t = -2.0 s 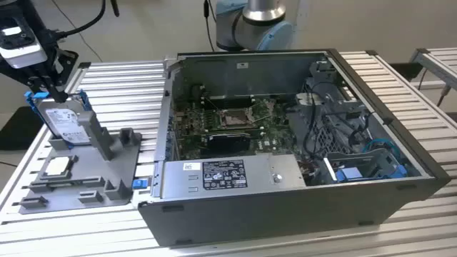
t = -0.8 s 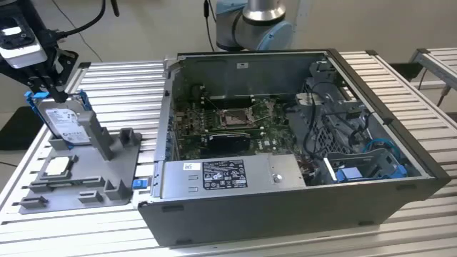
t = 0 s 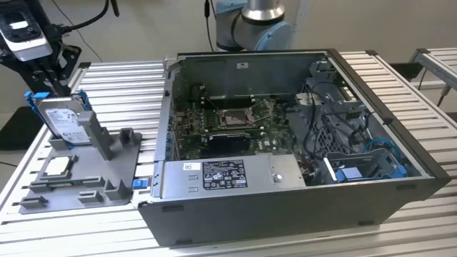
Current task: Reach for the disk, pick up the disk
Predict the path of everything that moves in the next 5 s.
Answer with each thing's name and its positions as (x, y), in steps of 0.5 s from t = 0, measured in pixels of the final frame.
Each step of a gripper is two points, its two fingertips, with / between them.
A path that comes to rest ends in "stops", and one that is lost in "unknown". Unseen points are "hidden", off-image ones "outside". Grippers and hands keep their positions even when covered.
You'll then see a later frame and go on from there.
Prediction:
gripper: (68, 99)/(68, 99) (68, 95)/(68, 95) (61, 94)/(61, 94) (53, 93)/(53, 93) (46, 93)/(46, 93) (43, 93)/(43, 93) stops

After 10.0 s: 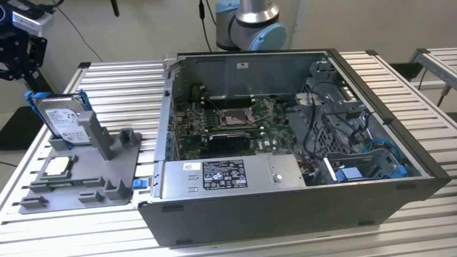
gripper: (38, 95)/(38, 95) (38, 95)/(38, 95) (38, 95)/(38, 95) (38, 95)/(38, 95) (38, 95)/(38, 95) (38, 96)/(38, 96) (38, 96)/(38, 96) (39, 96)/(39, 96) (46, 79)/(23, 104) stops

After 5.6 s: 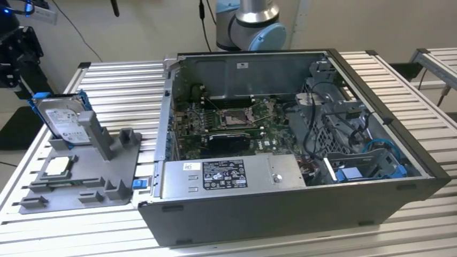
gripper: (45, 79)/(24, 104) (45, 79)/(24, 104) (47, 81)/(26, 107) (50, 84)/(30, 110) (52, 87)/(33, 113) (54, 89)/(35, 114) (56, 91)/(37, 117) (58, 94)/(40, 120) (60, 97)/(43, 123) (62, 100)/(45, 125) (63, 101)/(46, 127)

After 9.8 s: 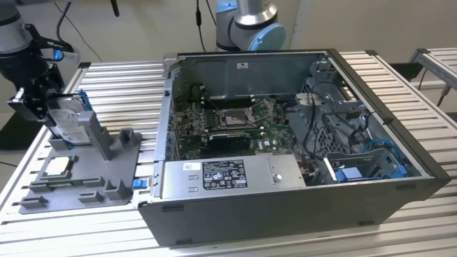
gripper: (66, 106)/(50, 132) (66, 107)/(51, 133) (67, 108)/(52, 133) (67, 108)/(52, 134) (67, 108)/(52, 134) (67, 108)/(53, 134) (66, 114)/(56, 131) (63, 124)/(63, 124) stops

